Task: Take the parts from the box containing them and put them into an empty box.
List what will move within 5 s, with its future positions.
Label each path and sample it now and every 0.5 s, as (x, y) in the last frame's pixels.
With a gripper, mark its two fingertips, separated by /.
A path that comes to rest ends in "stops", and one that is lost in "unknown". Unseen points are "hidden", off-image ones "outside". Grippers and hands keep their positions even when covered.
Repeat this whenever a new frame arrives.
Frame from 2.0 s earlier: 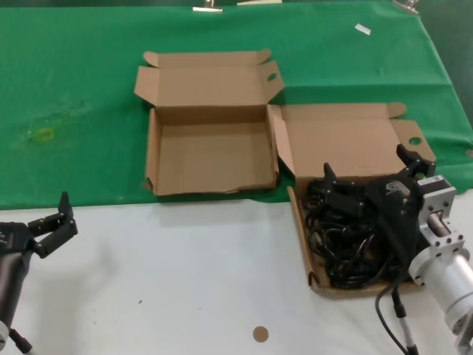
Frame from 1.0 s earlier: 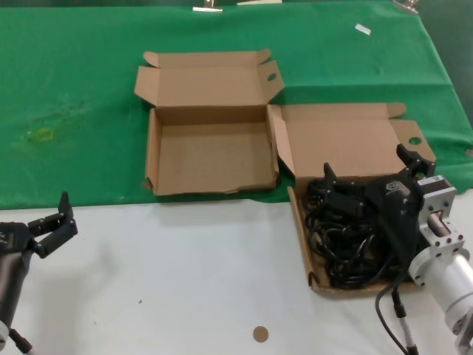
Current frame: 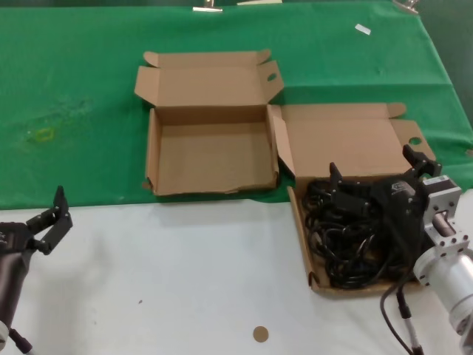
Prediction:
bundled black power cord: (359, 235) (359, 235) (359, 235) (359, 235) (359, 235) (359, 235) (359, 237) (359, 230) (362, 224) (350, 187) (306, 157)
robot's left gripper: outside/(63, 190) (4, 189)/(51, 186) (17, 185)/(39, 184) (26, 184)/(31, 183) stops
robot's right gripper: (335, 168)/(405, 151) (345, 174)/(414, 152) (341, 192)/(402, 148) (359, 223)/(396, 156) (396, 254)/(404, 180) (395, 257)/(394, 190) (382, 252)/(379, 203) (375, 241)/(373, 215) (380, 230)/(379, 218) (367, 195)/(366, 183) (320, 159)/(319, 147)

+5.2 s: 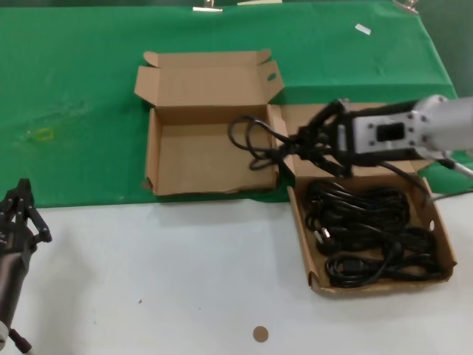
bundled black power cord: (285, 146) (234, 138) (217, 127) (216, 118) (215, 136) (214, 143) stops
robot's left gripper: (26, 184)/(31, 183) (26, 184)/(31, 183) (26, 184)/(31, 183) (26, 184)/(31, 183) (26, 184)/(31, 183) (24, 184)/(33, 183) (17, 185)/(40, 184) outside/(54, 187) outside/(63, 191) outside/(67, 193) outside/(67, 193)
robot's right gripper: (297, 151)/(296, 139) (247, 141)/(245, 129) (227, 132)/(226, 120) (227, 122)/(225, 110) (224, 122)/(222, 104) (223, 137)/(221, 92) (210, 151)/(223, 90) (215, 155)/(250, 93) (242, 155)/(295, 105) (288, 159)/(353, 127) (331, 167)/(401, 148)

